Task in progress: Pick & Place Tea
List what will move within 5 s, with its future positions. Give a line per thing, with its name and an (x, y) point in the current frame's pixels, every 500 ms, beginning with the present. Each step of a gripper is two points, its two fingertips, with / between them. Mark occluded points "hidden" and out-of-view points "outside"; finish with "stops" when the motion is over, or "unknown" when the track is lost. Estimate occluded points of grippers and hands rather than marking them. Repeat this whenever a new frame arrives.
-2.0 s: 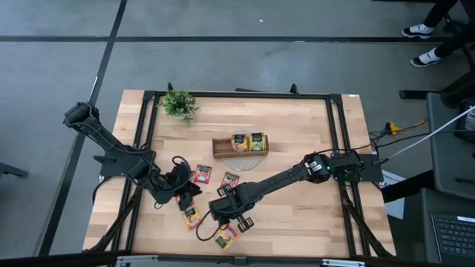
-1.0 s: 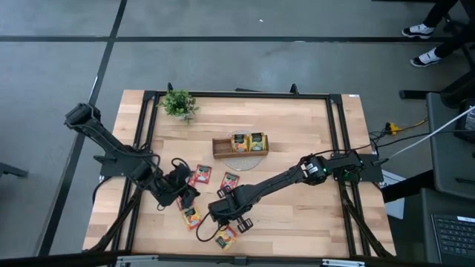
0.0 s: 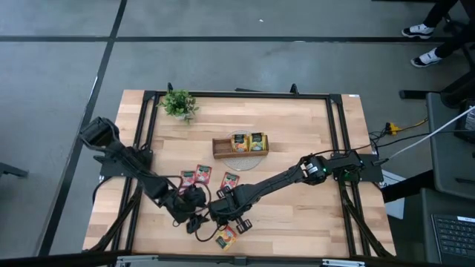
red tea bag: hidden hidden hidden (213, 215) hidden hidden hidden hidden (217, 184) (216, 182) (216, 179)
robot's left gripper: (207, 208)/(209, 220) (204, 204)/(203, 218) (211, 202)/(209, 216) (212, 206)/(208, 219) (211, 209)/(208, 217) (211, 214)/(211, 214) (207, 209)/(207, 209) (213, 201)/(213, 202) (212, 191)/(212, 191) (212, 185)/(212, 185) (215, 182)/(215, 183)
robot's right gripper: (232, 216)/(232, 216) (231, 216)/(231, 216) (228, 217)/(228, 217) (227, 215)/(227, 215) (226, 215)/(226, 215) (225, 215)/(225, 215) (227, 212)/(227, 211) (224, 208)/(224, 206) (219, 188)/(223, 180) (220, 175)/(226, 166) (221, 173)/(227, 164)

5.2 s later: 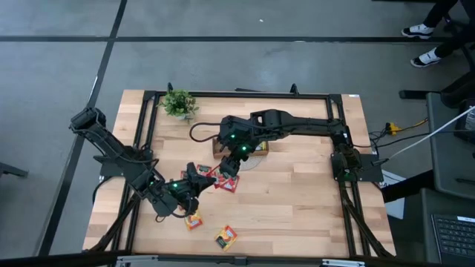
red tea bag: (217, 178) (220, 165) (222, 152) (225, 143) (225, 141) (224, 140) (224, 140) hidden hidden hidden hidden
robot's left gripper: (216, 181)/(216, 181) (215, 179)/(215, 179) (209, 169)/(210, 177) (195, 152)/(198, 164) (191, 148)/(195, 158) (191, 148)/(194, 157) (191, 149)/(194, 158) (192, 150)/(194, 160) (192, 150)/(194, 160) (192, 150)/(194, 160) (194, 164)/(195, 174)
robot's right gripper: (221, 172)/(227, 164) (224, 168)/(224, 168) (224, 154)/(224, 154) (231, 135)/(231, 135) (230, 134)/(230, 134) (227, 134)/(227, 134) (227, 134)/(227, 134) (227, 136)/(227, 132) (226, 146)/(226, 140) (225, 181)/(224, 171) (231, 198)/(232, 188)

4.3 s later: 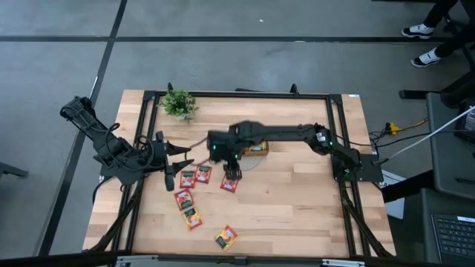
robot's left gripper: (192, 150)/(194, 160) (193, 156)/(195, 166) (194, 165)/(197, 174) (198, 173)/(201, 180) (206, 183)/(210, 188) (194, 182)/(199, 186) (195, 181)/(199, 185) (195, 181)/(200, 184) (195, 182)/(200, 185) (196, 184)/(201, 187) (206, 197)/(212, 198)
robot's right gripper: (226, 169)/(225, 160) (225, 193)/(226, 182) (232, 199)/(233, 188) (235, 181)/(236, 176) (244, 177)/(244, 176) (239, 174)/(239, 174) (243, 178)/(243, 178) (240, 173)/(240, 173) (239, 177)/(239, 177) stops

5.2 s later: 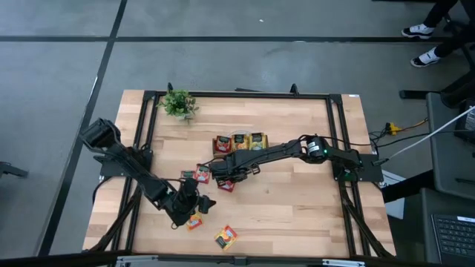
red tea bag: (227, 182) (226, 183) (225, 183) (224, 183) (224, 183) (223, 183) (221, 184) (213, 180) (220, 172) (225, 165) (223, 161)
robot's left gripper: (208, 199)/(216, 202) (212, 196)/(216, 209) (214, 189)/(215, 203) (218, 181)/(220, 194) (220, 185)/(220, 191) (219, 187)/(219, 187) (218, 190)/(218, 190) (216, 188)/(216, 188) (216, 177)/(216, 177) (218, 172)/(218, 172) (218, 168)/(218, 168)
robot's right gripper: (236, 178)/(237, 178) (235, 179)/(235, 178) (235, 179)/(235, 179) (235, 179)/(235, 179) (234, 179)/(234, 179) (233, 179)/(233, 179) (233, 179)/(234, 179) (228, 182)/(234, 176) (235, 177)/(239, 166) (237, 173)/(241, 164) (227, 164)/(232, 156)

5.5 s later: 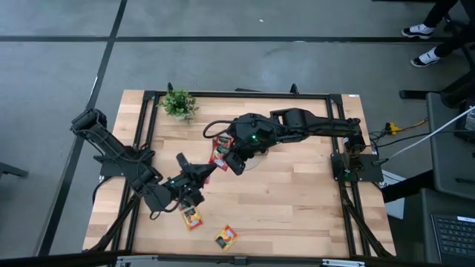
red tea bag: (220, 157) (221, 155) (224, 161) (225, 164) (225, 164) (225, 167) (226, 168) (226, 168) (225, 167) (225, 165) (225, 152)
robot's left gripper: (216, 165)/(216, 165) (203, 162)/(205, 167) (171, 118)/(180, 133) (156, 110)/(163, 126) (152, 116)/(150, 136) (181, 129)/(179, 148) (209, 149)/(208, 164) (219, 147)/(218, 162) (223, 157)/(222, 165) (221, 160)/(221, 160) (220, 151)/(220, 151)
robot's right gripper: (224, 158)/(225, 157) (224, 158)/(224, 157) (229, 166)/(229, 166) (229, 165)/(229, 165) (228, 165)/(228, 164) (229, 170)/(229, 169) (229, 169)/(229, 169) (229, 169)/(229, 169) (229, 168)/(229, 167) (228, 168)/(228, 166) (231, 170)/(233, 163)

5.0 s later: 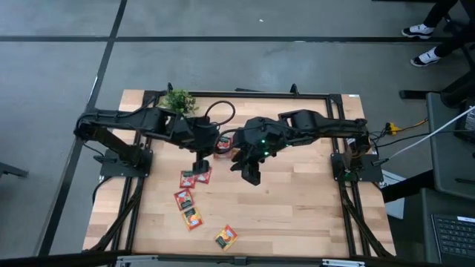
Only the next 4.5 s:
robot's left gripper: (220, 151)/(220, 151) (224, 143)/(224, 143) (221, 139)/(221, 139) (220, 141)/(220, 141) (221, 140)/(221, 140) (220, 138)/(221, 141) (218, 145)/(219, 149) (209, 157)/(209, 162) (205, 172)/(206, 177) (203, 188)/(202, 194)
robot's right gripper: (231, 170)/(233, 163) (234, 178)/(234, 170) (233, 177)/(234, 169) (233, 177)/(234, 169) (231, 177)/(232, 169) (231, 177)/(232, 169) (232, 177)/(232, 169) (232, 186)/(233, 179) (233, 221)/(233, 215) (235, 233)/(235, 233)

